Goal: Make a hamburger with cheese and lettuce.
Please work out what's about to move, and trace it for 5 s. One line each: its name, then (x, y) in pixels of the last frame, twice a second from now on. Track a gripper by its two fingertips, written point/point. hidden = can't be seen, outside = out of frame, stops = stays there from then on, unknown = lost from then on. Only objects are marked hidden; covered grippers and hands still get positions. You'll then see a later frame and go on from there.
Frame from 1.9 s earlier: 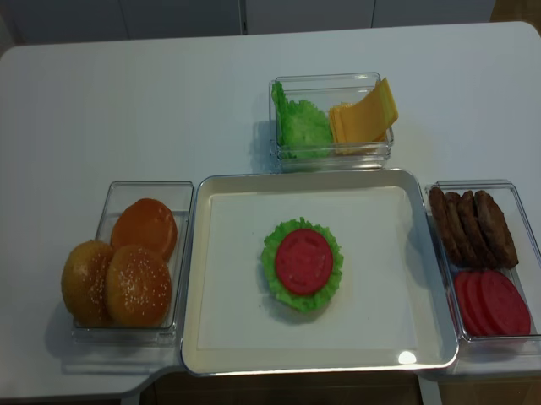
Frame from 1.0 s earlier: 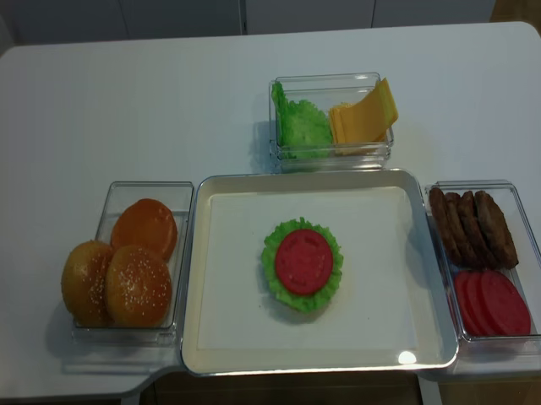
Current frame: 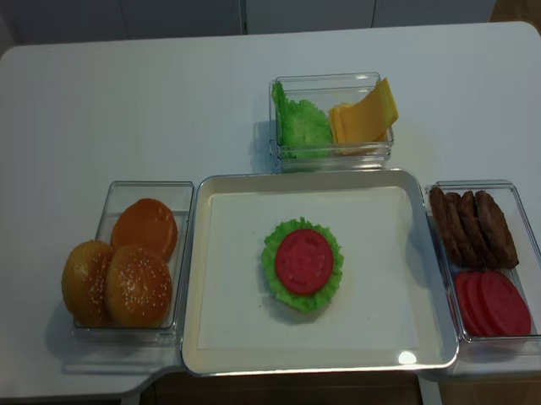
black robot gripper: outside outside outside (526, 165)/(539, 156) (449, 197)/(498, 188) (429, 216)/(479, 206) (427, 221)/(474, 211) (430, 222)/(464, 214) (433, 221)/(456, 216) (435, 222)/(451, 218) (436, 221)/(452, 217)

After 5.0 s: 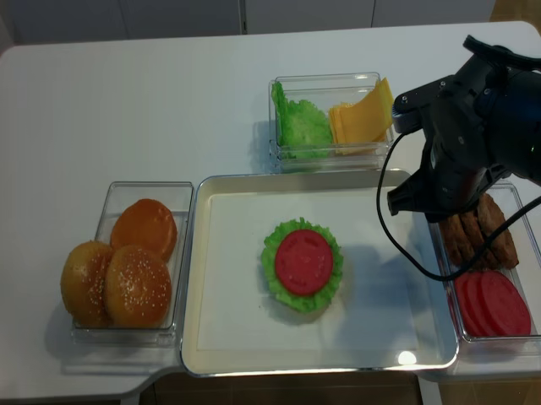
brown meat patty: (448, 226) (452, 223) (462, 203) (431, 155) (354, 198) (327, 215) (326, 225) (326, 233) stops
black robot gripper: (436, 221)/(452, 217) (442, 210)/(458, 207) (458, 183)/(475, 182) (423, 143)/(443, 147) (344, 199)/(362, 191) (317, 216)/(335, 208) (316, 225)/(334, 217) (316, 233)/(334, 225) stops

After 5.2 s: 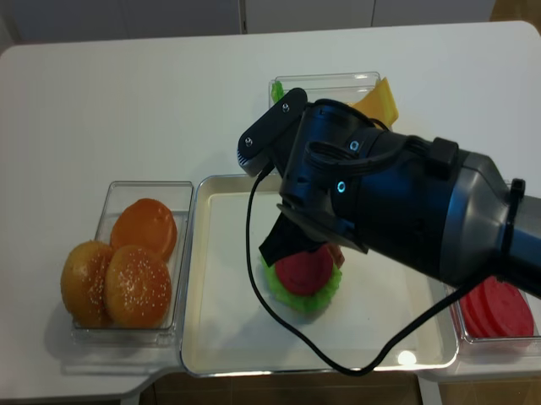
brown meat patty: (325, 233) (323, 230) (322, 229) (321, 233) (321, 235) (319, 238) (316, 242) (314, 244) (309, 255) (303, 267) (302, 266)
black robot gripper: (314, 234)/(332, 225) (312, 231)/(330, 223) (311, 230)/(329, 222) (310, 235)/(328, 226) (310, 237)/(328, 228) (304, 252)/(329, 228) (296, 265)/(333, 227) (291, 272)/(336, 226) (289, 276)/(338, 226) (288, 278)/(338, 226) (322, 248)/(376, 205)

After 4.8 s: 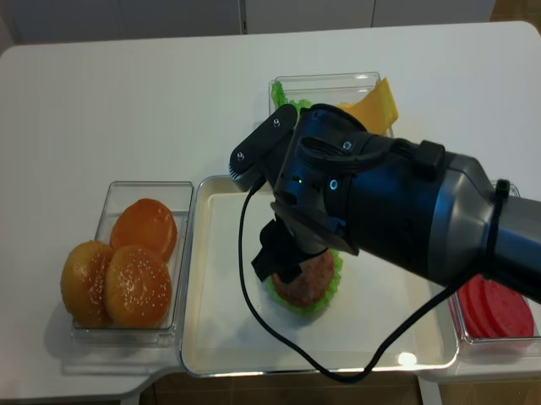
black robot gripper: (289, 279)/(338, 226) (358, 215)/(416, 183) (444, 178)/(502, 166) (510, 208)/(539, 201) outside outside outside outside outside outside outside

